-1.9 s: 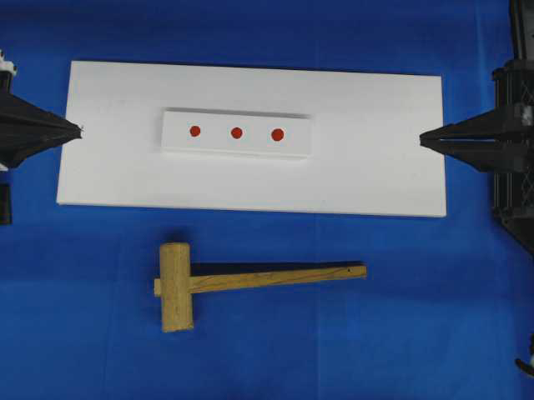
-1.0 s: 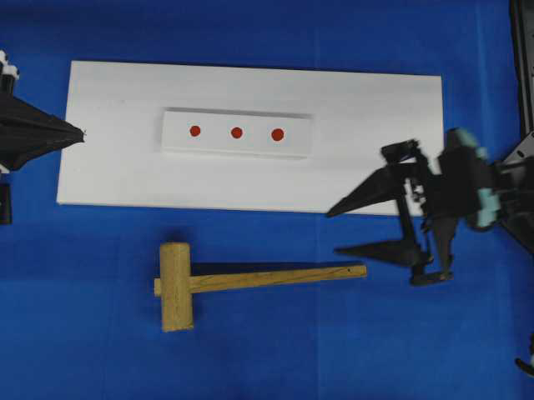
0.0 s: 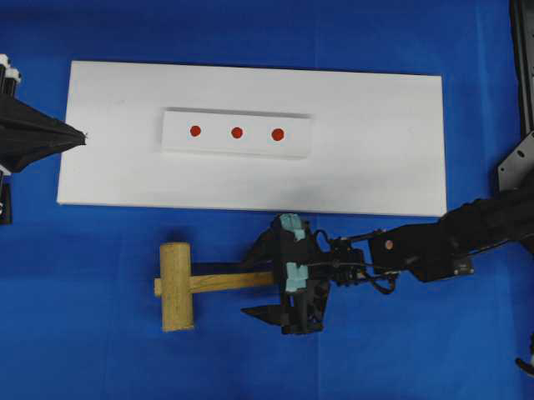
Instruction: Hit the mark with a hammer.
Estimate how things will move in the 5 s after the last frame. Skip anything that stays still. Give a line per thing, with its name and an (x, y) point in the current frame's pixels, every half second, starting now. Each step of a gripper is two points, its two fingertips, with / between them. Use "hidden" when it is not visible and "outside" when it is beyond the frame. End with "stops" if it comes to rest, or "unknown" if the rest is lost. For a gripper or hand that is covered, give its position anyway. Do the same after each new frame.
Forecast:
wooden mallet: (250, 282) (250, 278) (252, 273) (260, 268) (265, 256) (265, 168) (264, 139) (252, 127) (242, 119) stops
left gripper: (86, 136)/(86, 143) (86, 136)/(86, 143) (86, 135)/(86, 143) (82, 133)/(82, 141) (81, 133)/(81, 141) (81, 134)/(81, 142) (81, 134)/(81, 142) (81, 134)/(81, 142) (81, 134)/(81, 142) (80, 128)/(80, 136) (88, 97)/(83, 143)
right gripper: (239, 265)/(241, 310) (237, 265)/(237, 293) (237, 263)/(236, 283) (242, 259)/(244, 279) (245, 247)/(247, 268) (240, 160)/(239, 178) (239, 129)/(239, 150) (229, 114)/(234, 137) (220, 105)/(229, 129) stops

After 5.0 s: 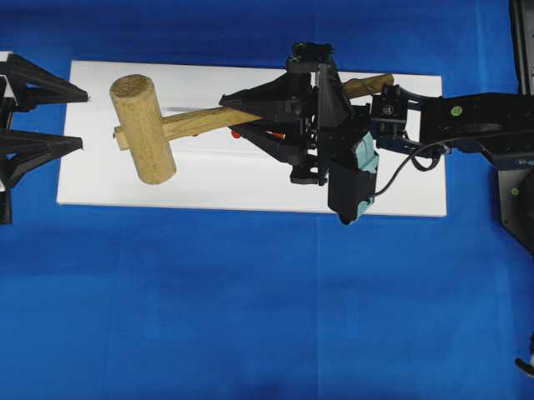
wooden mallet: (243, 118) (243, 118) (243, 118) (245, 119) (245, 119) (245, 120) (245, 129) (244, 134) (243, 134) (243, 132) (254, 143)
left gripper: (88, 97)/(83, 143) (134, 89)/(133, 134) (163, 88)/(164, 126) (165, 95)/(167, 125) (165, 97)/(167, 131) (165, 99)/(167, 138) (166, 107)/(166, 148) (165, 111)/(165, 151) (163, 111)/(163, 151) (162, 103)/(161, 158) (131, 103)/(129, 161)
right gripper: (219, 102)/(229, 127) (219, 102)/(229, 127) (220, 103)/(229, 127) (223, 104)/(233, 131) (231, 103)/(238, 141) (239, 102)/(244, 150) (238, 105)/(242, 155) (234, 118)/(236, 147) (232, 126)/(234, 142) (234, 125)/(235, 139) (247, 136)/(247, 150)

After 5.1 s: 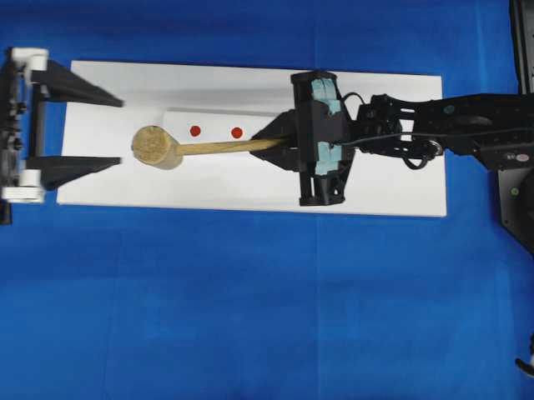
wooden mallet: (256, 145) (271, 146) (273, 121) (274, 104) (273, 121) (308, 109) (318, 111) (318, 136) (348, 119) (369, 119) (355, 142)
left gripper: (124, 103)/(122, 161) (67, 106)/(64, 163) stops
right gripper: (250, 138)/(249, 152) (268, 139)/(266, 153) (270, 115)/(267, 129) (273, 99)/(268, 114) (277, 116)/(272, 130) (313, 105)/(307, 120) (324, 107)/(317, 122) (323, 131)/(316, 146) (351, 115)/(344, 130) (373, 114)/(364, 130) (361, 137)/(354, 152)

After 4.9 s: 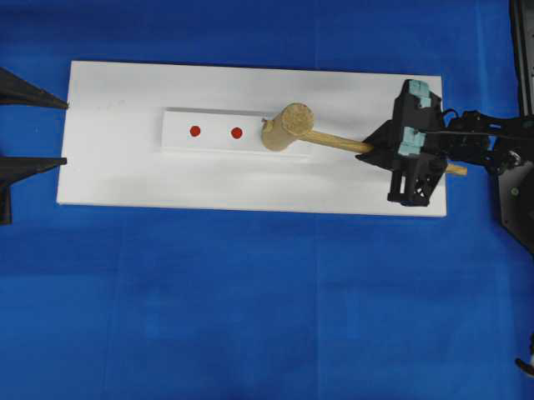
wooden mallet: (356, 147) (352, 126) (329, 130) (260, 136) (247, 141) (244, 143) (244, 142) (244, 142) (226, 165) (219, 169) (224, 157)
left gripper: (68, 106)/(68, 161) (68, 106)/(68, 161) (68, 106)/(68, 161) (68, 105)/(68, 161) (82, 104)/(82, 160) (137, 105)/(139, 159) (163, 109)/(166, 150) (166, 110)/(169, 148) (160, 108)/(169, 148) (151, 114)/(166, 141) (156, 122)/(163, 131)
right gripper: (362, 142)/(355, 157) (356, 122)/(349, 137) (332, 125)/(325, 140) (262, 131)/(258, 146) (248, 136)/(245, 151) (245, 138)/(242, 152) (245, 138)/(242, 152) (245, 138)/(242, 152) (241, 124)/(240, 168) (240, 121)/(239, 167) (239, 119)/(238, 166)

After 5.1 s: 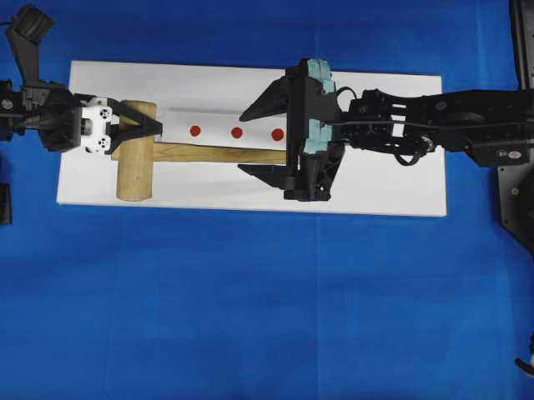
wooden mallet: (224, 154) (222, 152) (223, 148) (223, 148) (223, 147) (246, 151) (274, 156) (278, 182) (273, 239) (264, 262) (256, 272)
left gripper: (157, 124)/(163, 128) (157, 123)/(162, 126) (158, 119)/(163, 122) (159, 119)/(163, 123) (159, 119)/(162, 123) (128, 115)/(132, 123) (89, 112)/(96, 126) (82, 104)/(89, 132) (84, 86)/(89, 135) stops
right gripper: (239, 119)/(238, 166) (237, 127)/(236, 173) (236, 140)/(234, 159) (236, 139)/(234, 158) (237, 139)/(236, 158) (257, 143)/(256, 162) (282, 147)/(280, 167) (289, 172)/(286, 192) (286, 227)/(284, 247) (275, 251)/(274, 270) (265, 262)/(264, 280)

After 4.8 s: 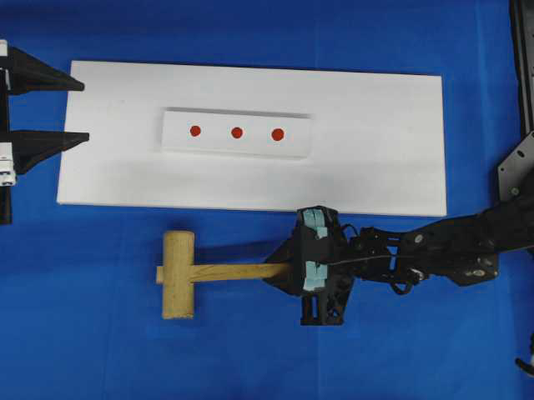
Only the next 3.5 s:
left gripper: (84, 87)/(89, 137) (85, 87)/(89, 137) (85, 87)/(89, 137) (85, 87)/(89, 137) (85, 88)/(89, 137) (79, 90)/(83, 140) (65, 94)/(68, 146) (51, 98)/(53, 153)
right gripper: (264, 262)/(263, 280) (266, 262)/(265, 281) (274, 261)/(272, 280) (274, 254)/(275, 296) (270, 219)/(274, 267) (289, 188)/(294, 239) (340, 162)/(344, 216) (391, 137)/(395, 192)

